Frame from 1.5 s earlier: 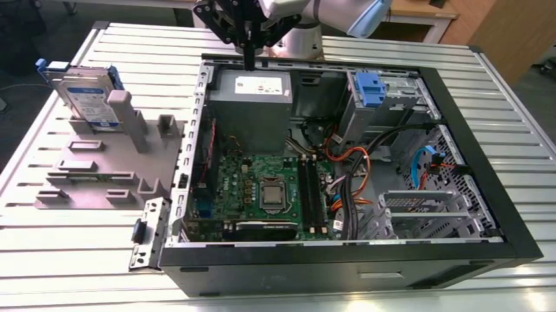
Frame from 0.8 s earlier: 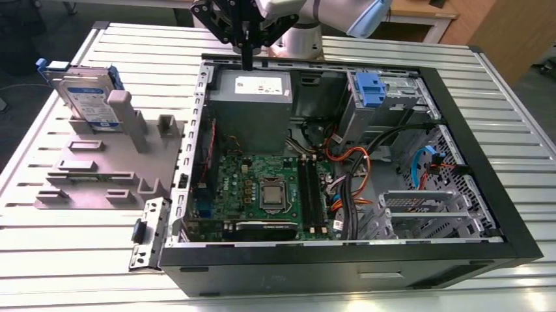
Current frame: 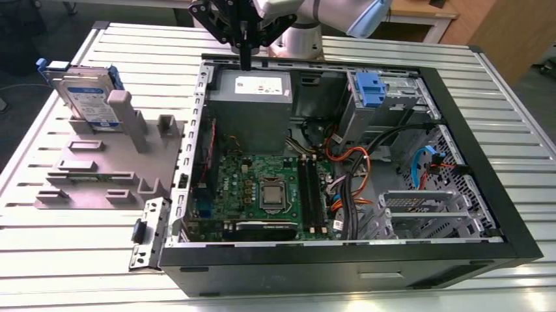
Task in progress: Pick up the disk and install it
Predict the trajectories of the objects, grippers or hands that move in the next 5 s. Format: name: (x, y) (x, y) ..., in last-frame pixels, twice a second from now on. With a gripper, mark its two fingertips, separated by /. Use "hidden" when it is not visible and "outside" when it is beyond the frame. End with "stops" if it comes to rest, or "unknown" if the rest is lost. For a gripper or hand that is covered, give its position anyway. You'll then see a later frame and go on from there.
gripper: (247, 67)/(247, 67) (246, 67)/(246, 67) (246, 67)/(245, 67) (236, 67)/(236, 67) (236, 67)/(235, 67) (235, 66)/(234, 66) (234, 66)/(233, 66) stops

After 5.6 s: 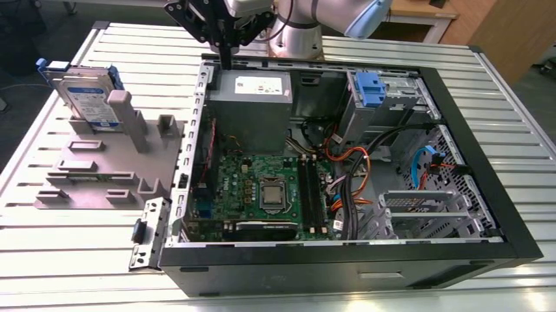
gripper: (229, 66)/(228, 66) (228, 66)/(227, 66) (227, 66)/(227, 66) (226, 66)/(226, 66) (226, 66)/(225, 66) (222, 66)/(221, 66) (221, 66)/(220, 66) (220, 66)/(219, 66) (218, 66)/(218, 66) stops

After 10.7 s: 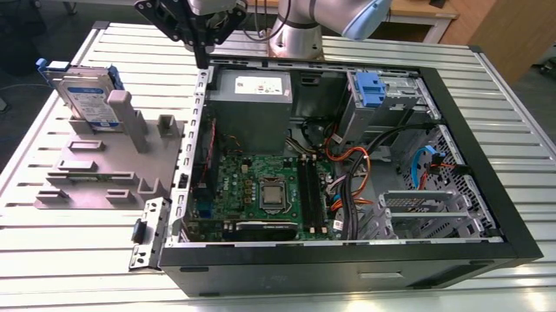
gripper: (205, 65)/(205, 65) (204, 65)/(204, 65) (203, 65)/(203, 65) (202, 65)/(201, 65) (201, 65)/(200, 65) (199, 65)/(199, 65) (198, 65)/(198, 65) stops

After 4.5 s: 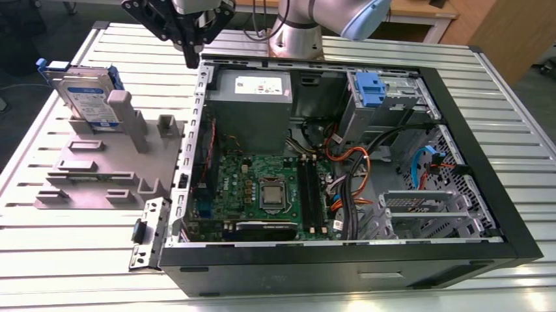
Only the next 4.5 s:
gripper: (195, 65)/(195, 65) (194, 65)/(194, 65) (193, 65)/(192, 65) (192, 65)/(191, 65) (190, 65)/(190, 64) (189, 64)/(189, 64) (188, 64)/(187, 64) (185, 64)/(184, 64) (181, 64)/(181, 64) (178, 64)/(178, 64)

